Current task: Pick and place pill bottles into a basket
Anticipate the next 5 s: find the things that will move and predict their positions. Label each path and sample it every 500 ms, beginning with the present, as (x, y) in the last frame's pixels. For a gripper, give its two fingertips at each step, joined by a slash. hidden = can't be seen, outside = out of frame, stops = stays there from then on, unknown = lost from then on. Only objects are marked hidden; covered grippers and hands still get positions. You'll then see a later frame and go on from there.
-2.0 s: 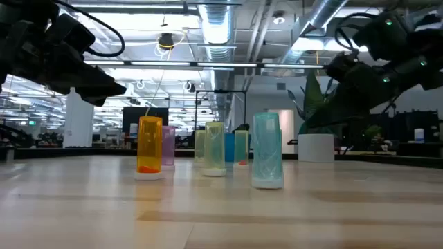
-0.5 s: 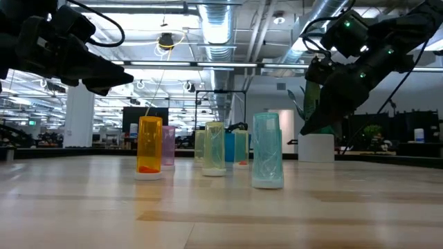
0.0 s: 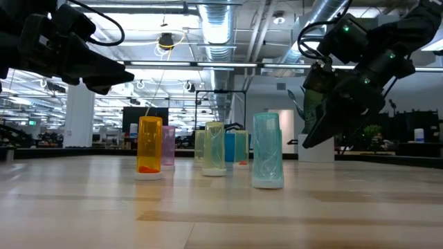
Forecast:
teal pill bottle: hidden hidden hidden hidden hidden hidden hidden hidden hidden (236, 117) (234, 126)
robot's right gripper: (308, 145)/(304, 146) (305, 143)/(300, 144) (294, 133)/(290, 134) (289, 128)/(285, 130) (281, 148)/(278, 148) (275, 147)/(271, 147) (274, 147)/(272, 147) (266, 138)/(265, 138) (243, 100)/(243, 100) (236, 104)/(237, 105) (231, 128)/(232, 128)

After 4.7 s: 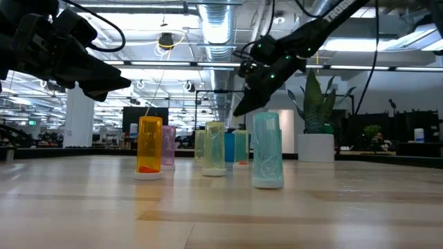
teal pill bottle: (236, 117) (233, 131) (232, 135) (233, 137) hidden hidden hidden hidden hidden hidden hidden
robot's left gripper: (130, 83)/(121, 75) (130, 83)/(121, 75) (130, 83)/(121, 75) (130, 83)/(121, 75) (129, 83)/(121, 75) (127, 83)/(116, 74) (123, 79)/(108, 70) (134, 94)/(122, 89) (155, 91)/(144, 85) (153, 100)/(141, 96) (159, 118)/(146, 116)
robot's right gripper: (233, 115)/(233, 116) (231, 131)/(232, 132) (233, 133)/(233, 134) (234, 134)/(235, 135) (234, 134)/(235, 135) (233, 119)/(234, 120) (243, 94)/(242, 99) (254, 82)/(253, 89) (285, 48)/(284, 55) (297, 62)/(297, 68) (294, 77)/(294, 82)

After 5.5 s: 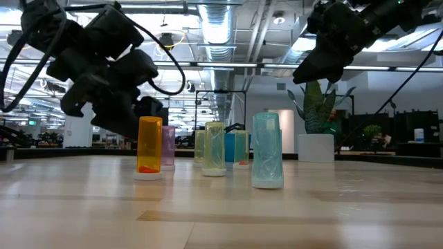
pink pill bottle: (167, 148) (167, 148) (167, 148) (167, 148) (168, 148) (175, 137) (193, 109) (204, 99) (209, 99) (212, 103) (218, 120)
robot's left gripper: (166, 143)/(152, 144) (181, 131)/(168, 131) (178, 133)/(164, 132) (176, 133)/(166, 132) (175, 132)/(168, 132) (176, 131)/(169, 131) (198, 100)/(192, 99) (216, 78)/(212, 78) (211, 88)/(209, 88) (216, 92)/(214, 93) (221, 110)/(218, 110)
robot's right gripper: (293, 76)/(293, 81) (294, 76)/(294, 82) (295, 74)/(295, 80) (295, 74)/(295, 80) (295, 74)/(295, 80) (295, 74)/(295, 80) (295, 74)/(295, 80) (292, 79)/(293, 83) (287, 81)/(287, 83) stops

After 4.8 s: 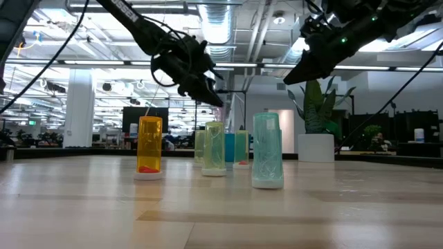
pink pill bottle: (219, 115) (217, 127) hidden hidden hidden hidden hidden hidden hidden hidden hidden
robot's left gripper: (223, 105)/(221, 105) (220, 118)/(218, 118) (219, 124)/(216, 124) (219, 124)/(216, 124) (218, 126)/(215, 125) (218, 79)/(213, 75) (201, 62)/(197, 55) (157, 76)/(147, 68) (154, 79)/(143, 72) (153, 81)/(142, 74) (152, 83)/(141, 76)
robot's right gripper: (283, 82)/(285, 83) (283, 82)/(285, 83) (284, 83)/(286, 85) (286, 85)/(287, 86) (287, 87)/(289, 89) (289, 88)/(291, 91) (299, 80)/(297, 84) (303, 97)/(302, 103) (291, 145)/(290, 146) (274, 147)/(272, 147) (272, 145)/(271, 146)

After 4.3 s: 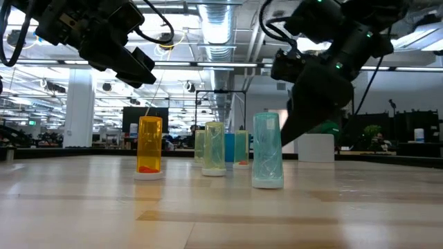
teal pill bottle: (274, 149) (274, 149) (273, 149) (273, 149) (256, 116) (238, 85) (234, 106) (235, 129) hidden hidden hidden
robot's left gripper: (153, 80)/(143, 73) (152, 83)/(141, 76) (152, 83)/(141, 76) (153, 84)/(143, 77) (153, 84)/(143, 78) (151, 87)/(141, 81) (153, 85)/(142, 79) (157, 87)/(149, 81) stops
robot's right gripper: (277, 144)/(276, 145) (272, 145)/(271, 145) (273, 146)/(272, 146) (272, 143)/(271, 144) (251, 104)/(252, 105) (238, 74)/(239, 76) (232, 103)/(233, 104) (233, 128)/(235, 129) (235, 133)/(236, 134) (237, 135)/(238, 136) (237, 136)/(239, 137)

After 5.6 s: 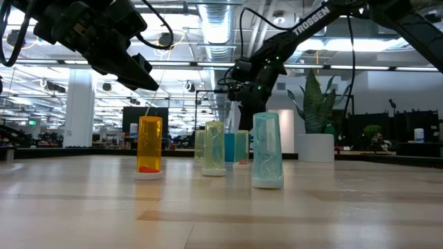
robot's left gripper: (156, 88)/(149, 82) (156, 88)/(148, 82) (155, 88)/(146, 81) (149, 81)/(138, 73) (138, 67)/(123, 56) (134, 45)/(115, 31) (142, 49)/(126, 38) (147, 52)/(133, 44) (150, 55)/(138, 47) stops
robot's right gripper: (239, 134)/(240, 136) (258, 127)/(259, 129) (287, 102)/(285, 108) (302, 11)/(294, 22) (330, 38)/(323, 39) (342, 103)/(342, 104) (305, 146)/(313, 150) (324, 177)/(329, 179) (341, 181)/(334, 179) (304, 177)/(303, 178) (298, 183)/(299, 186)

